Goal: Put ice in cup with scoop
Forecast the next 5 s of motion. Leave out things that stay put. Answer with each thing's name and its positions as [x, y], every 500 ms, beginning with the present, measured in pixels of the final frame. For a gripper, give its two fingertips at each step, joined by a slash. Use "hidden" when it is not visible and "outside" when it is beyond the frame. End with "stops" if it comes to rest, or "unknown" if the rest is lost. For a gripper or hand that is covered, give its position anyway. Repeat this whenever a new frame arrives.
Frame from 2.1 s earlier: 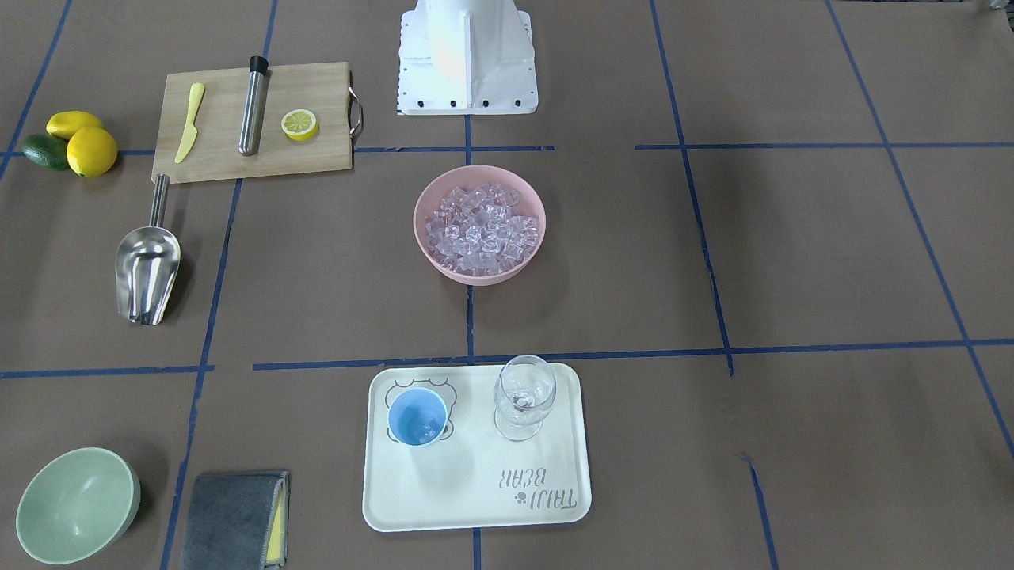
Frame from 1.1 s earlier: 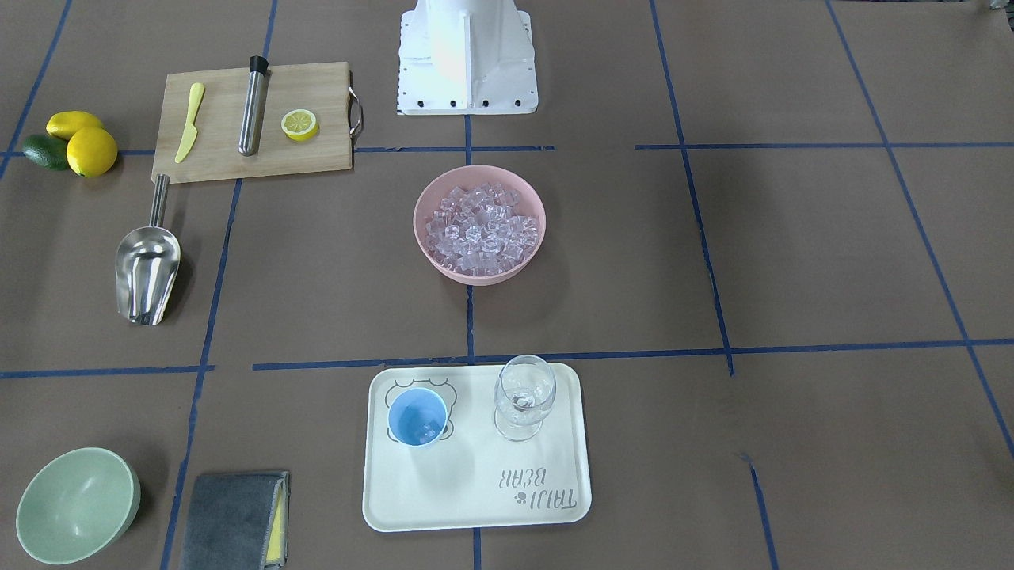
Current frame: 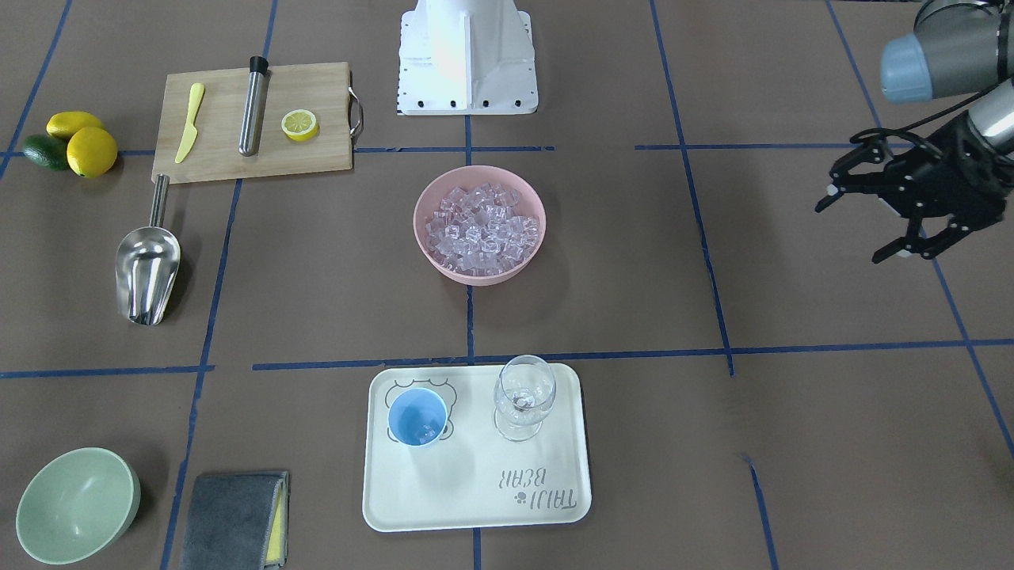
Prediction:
robot's left gripper: [874, 257]/[821, 211] [747, 237]/[713, 183] [675, 223]/[656, 168] [666, 232]/[654, 179] [668, 244]/[655, 191] [667, 245]/[655, 192] [667, 245]/[655, 192] [667, 246]/[655, 193] [662, 244]/[650, 191] [659, 243]/[647, 190] [646, 236]/[635, 183]
robot's right gripper: outside [49, 257]/outside [122, 226]/[64, 227] [184, 210]/[129, 206] [183, 204]/[126, 202] [182, 212]/[128, 213] [187, 215]/[148, 217] [184, 215]/[158, 217] [181, 208]/[168, 209] [170, 197]/[156, 200] [189, 211]/[172, 213]

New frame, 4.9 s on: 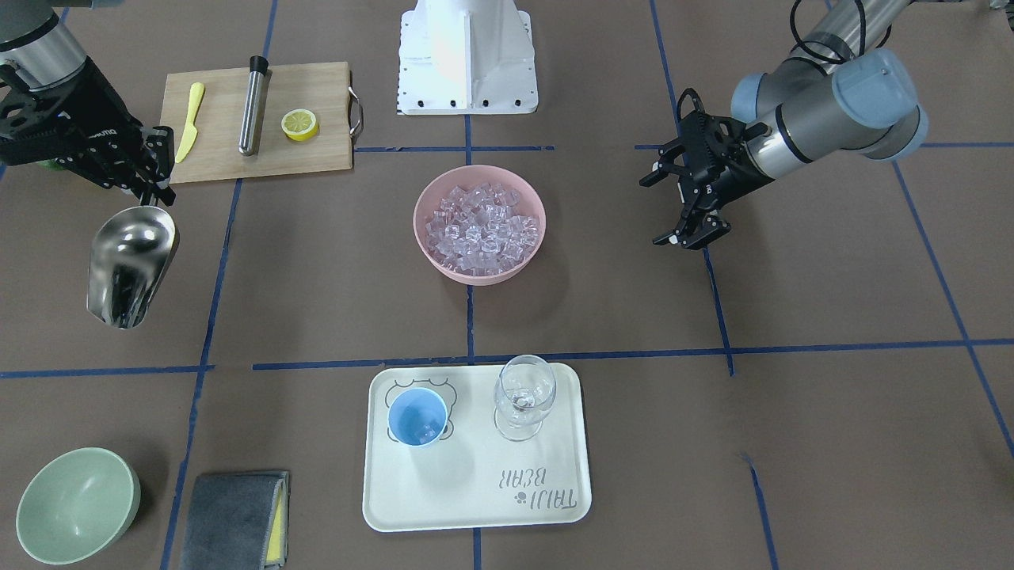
metal scoop: [133, 252] [172, 255] [212, 258] [246, 240] [274, 207] [298, 196] [321, 186] [339, 182] [355, 179] [370, 180] [385, 181]
robot's left gripper: [649, 238]/[637, 184] [635, 231]/[625, 178] [631, 231]/[621, 177] [619, 234]/[610, 181] [586, 241]/[578, 191] [564, 249]/[557, 201] [556, 252]/[551, 205] [549, 251]/[545, 204] stops
robot's right gripper: [182, 210]/[166, 212] [226, 210]/[208, 211] [212, 218]/[195, 223] [209, 199]/[195, 208] [206, 169]/[196, 179] [232, 155]/[224, 165] [250, 149]/[242, 160] [270, 155]/[262, 166] [292, 153]/[287, 165] [313, 158]/[311, 169] [329, 159]/[327, 171]

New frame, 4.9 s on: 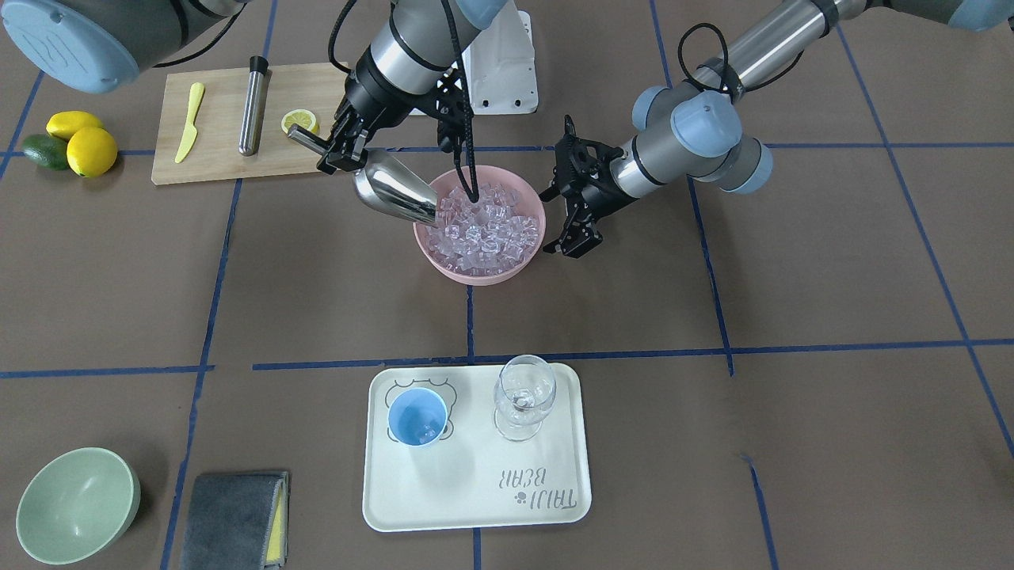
metal scoop: [383, 181] [397, 186] [407, 191] [413, 195] [420, 200] [417, 205] [420, 213] [423, 221] [429, 223] [434, 223] [438, 223]
robot's right gripper: [327, 158]/[326, 170] [343, 163]/[342, 175] [351, 167]/[350, 179] [364, 175]/[364, 187] [365, 183]/[365, 195] [364, 194]/[364, 205] [357, 205]/[357, 216] [370, 219]/[370, 230] [376, 224]/[375, 235] [382, 225]/[381, 237] [384, 229]/[383, 240]

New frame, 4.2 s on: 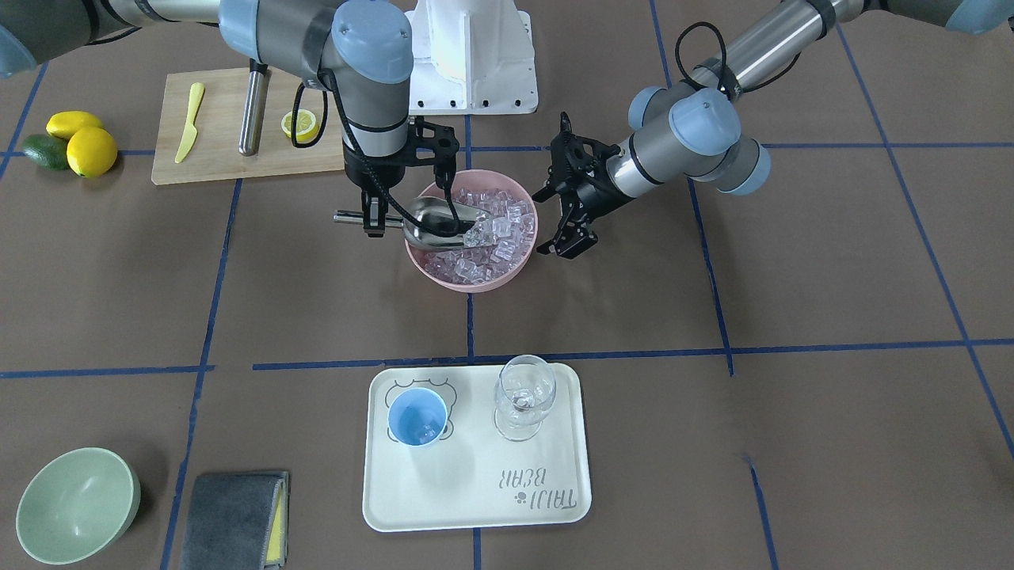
metal scoop: [433, 223] [436, 223] [440, 223] [443, 223] [438, 220] [429, 218] [412, 220] [357, 253] [305, 299] [318, 321] [332, 342]
portion of clear ice cubes: [474, 234] [472, 233] [471, 232] [469, 231] [460, 229] [448, 227] [431, 232] [376, 270] [323, 322] [337, 343] [350, 364]
robot's left gripper: [540, 251]/[537, 204] [542, 253]/[538, 205] [542, 253]/[538, 206] [542, 253]/[538, 206] [554, 261]/[547, 214] [598, 287]/[585, 238] [666, 326]/[638, 277] [802, 367]/[748, 320] [918, 349]/[846, 310] [984, 330]/[907, 298] [1001, 329]/[923, 298]
robot's right gripper: [379, 225]/[379, 236] [383, 226]/[383, 237] [385, 229]/[384, 239] [383, 228]/[382, 239] [377, 225]/[376, 237] [366, 220]/[364, 233] [343, 225]/[339, 239] [281, 246]/[272, 259] [250, 255]/[238, 267] [282, 281]/[269, 293] [296, 289]/[283, 300]

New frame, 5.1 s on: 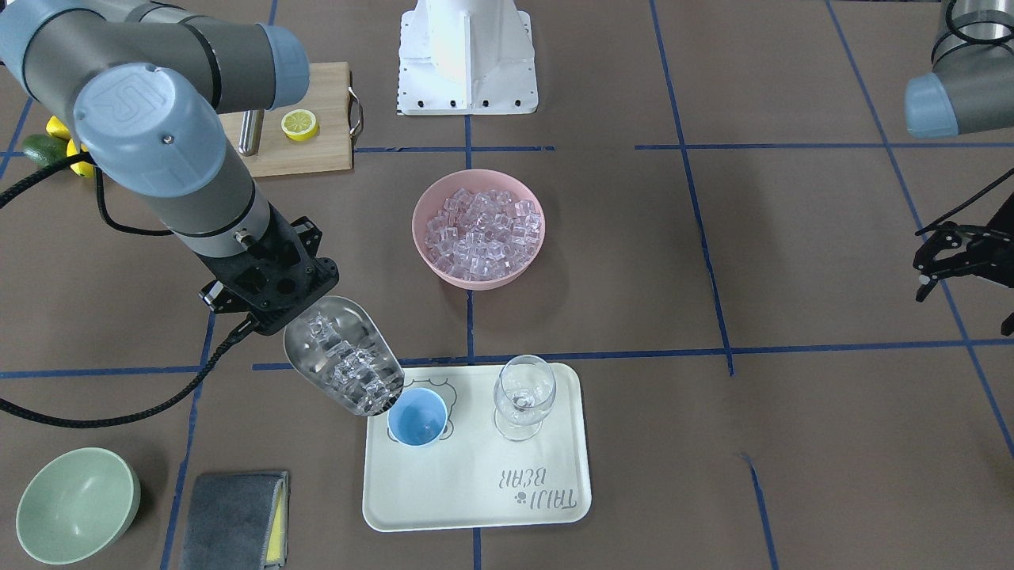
metal scoop: [334, 345] [347, 354] [359, 362] [370, 369] [377, 368] [384, 367] [384, 366] [361, 358] [265, 331] [166, 326] [125, 313]
portion of clear ice cubes: [352, 367] [362, 375] [373, 383] [383, 390] [393, 396] [402, 402] [412, 413] [420, 421] stops
robot's left gripper: [1002, 329]/[924, 299] [1008, 330]/[930, 298] [1010, 330]/[931, 298] [1011, 331]/[932, 298] [1012, 331]/[934, 298] [1012, 331]/[935, 299] outside/[936, 299] outside/[937, 298] outside/[945, 295] outside/[952, 295] outside/[952, 295]
robot's right gripper: [298, 286]/[284, 297] [316, 261]/[302, 271] [327, 281]/[313, 290] [330, 294]/[316, 303] [343, 297]/[329, 306] [342, 285]/[328, 293] [342, 279]/[327, 287] [341, 276]/[326, 284] [234, 254]/[217, 263] [130, 257]/[111, 264] [81, 253]/[62, 255]

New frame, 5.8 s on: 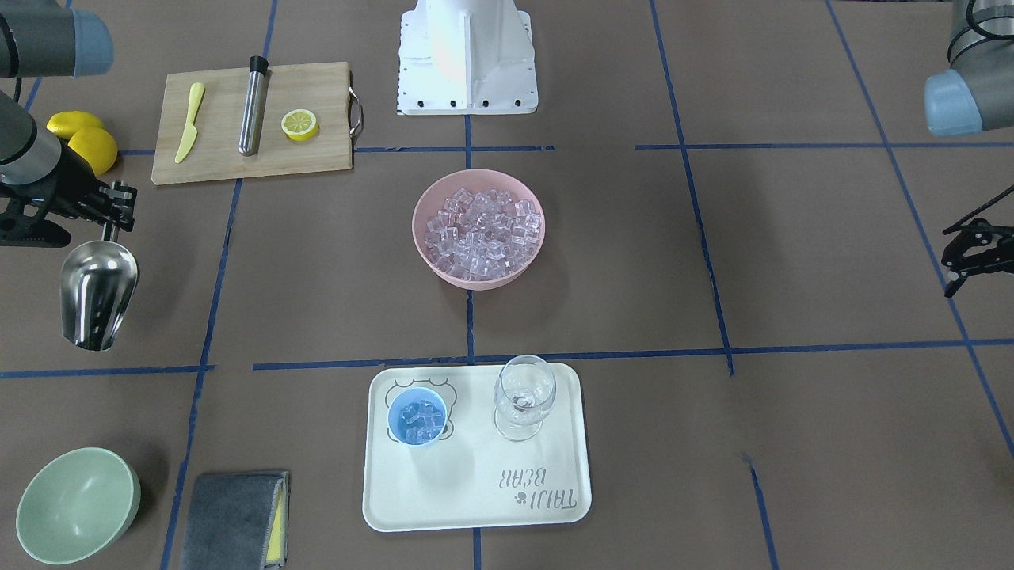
metal scoop: [101, 283] [131, 267] [137, 265] stops
robot's left gripper: outside/[952, 294] outside/[953, 294] outside/[953, 294] outside/[953, 294] outside/[955, 292] outside/[959, 280] outside/[993, 249] outside outside outside outside
robot's right gripper: [129, 228]/[115, 227] [160, 214]/[147, 213] [167, 216]/[154, 215] [181, 215]/[139, 213] [167, 240]/[107, 237] [118, 279]/[49, 275] [11, 260]/outside outside outside outside outside

